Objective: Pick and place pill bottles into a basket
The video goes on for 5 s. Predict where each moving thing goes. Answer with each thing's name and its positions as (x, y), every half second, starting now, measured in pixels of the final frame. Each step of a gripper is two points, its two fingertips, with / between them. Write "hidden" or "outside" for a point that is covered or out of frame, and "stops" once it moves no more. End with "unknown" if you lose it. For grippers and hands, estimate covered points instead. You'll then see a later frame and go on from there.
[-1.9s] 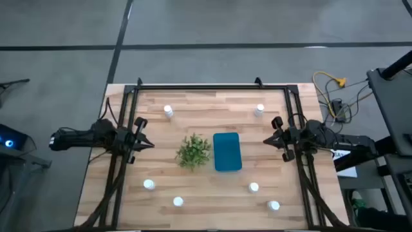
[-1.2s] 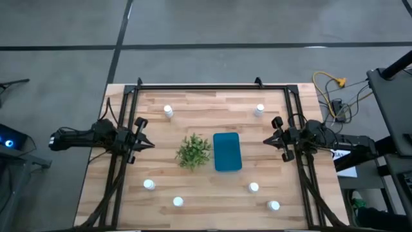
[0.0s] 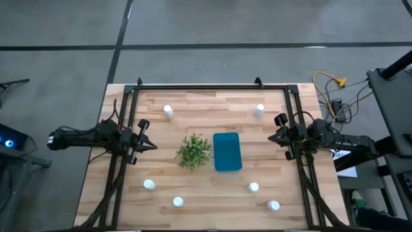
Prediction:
robot's left gripper: (158, 148)/(158, 148) (162, 142)/(162, 142) stops
robot's right gripper: (269, 138)/(269, 138) (279, 132)/(279, 132) (277, 125)/(277, 125) (277, 121)/(277, 121) (276, 128)/(276, 128) (271, 159)/(271, 159) (265, 179)/(265, 179) (264, 187)/(264, 187) (259, 188)/(259, 188) (263, 183)/(263, 183) (258, 186)/(258, 186)

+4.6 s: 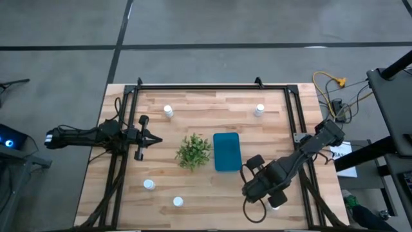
robot's right gripper: (262, 183)/(262, 183) (257, 187)/(257, 187) (257, 186)/(257, 186) (258, 186)/(258, 186) (258, 187)/(256, 184) (259, 188)/(255, 182) (257, 190)/(253, 183) (257, 191)/(252, 182) (257, 192)/(252, 181) (255, 194)/(249, 184) (255, 193)/(249, 184)

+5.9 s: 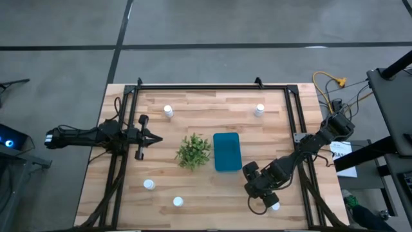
white pill bottle: hidden hidden hidden hidden hidden hidden hidden hidden (234, 171) hidden (229, 142)
robot's right gripper: (255, 193)/(251, 186) (255, 192)/(251, 185) (257, 193)/(252, 184) (259, 192)/(253, 182) (258, 192)/(254, 184) (258, 192)/(253, 184) (257, 191)/(253, 185) (250, 186)/(247, 180) (242, 180)/(239, 173) (235, 159)/(232, 153) (234, 144)/(231, 138)

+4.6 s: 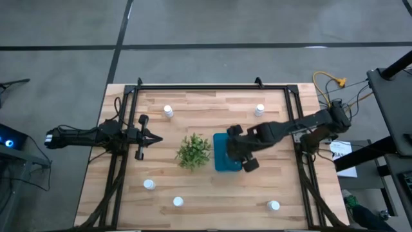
white pill bottle: hidden (229, 142) (234, 150) (234, 151) stops
robot's right gripper: (235, 155)/(232, 149) (234, 144)/(231, 138) (237, 150)/(235, 145) (236, 152)/(233, 147) (237, 154)/(234, 149) (237, 155)/(234, 148) (237, 154)/(234, 147) (241, 158)/(238, 151) (241, 159)/(237, 151) (238, 145)/(237, 137) (239, 118)/(244, 112)

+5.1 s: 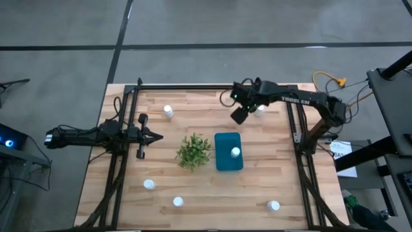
robot's right gripper: (240, 113)/(246, 108) (250, 105)/(257, 103) (255, 105)/(262, 105) (258, 104)/(266, 103) (254, 100)/(261, 99) (255, 101)/(260, 97) (259, 105)/(264, 101) (258, 108)/(263, 105) (256, 109)/(260, 106) stops

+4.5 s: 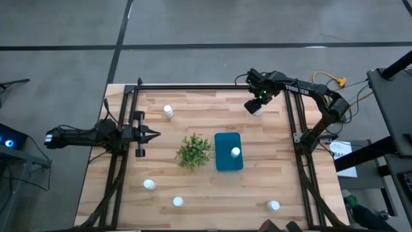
robot's right gripper: (255, 107)/(259, 104) (255, 107)/(259, 103) (256, 108)/(260, 104) (254, 109)/(260, 104) (253, 108)/(259, 103) (254, 108)/(260, 103) (255, 109)/(261, 104) (255, 111)/(260, 106) (254, 108)/(258, 104) (248, 112)/(251, 108) (238, 127)/(240, 122)

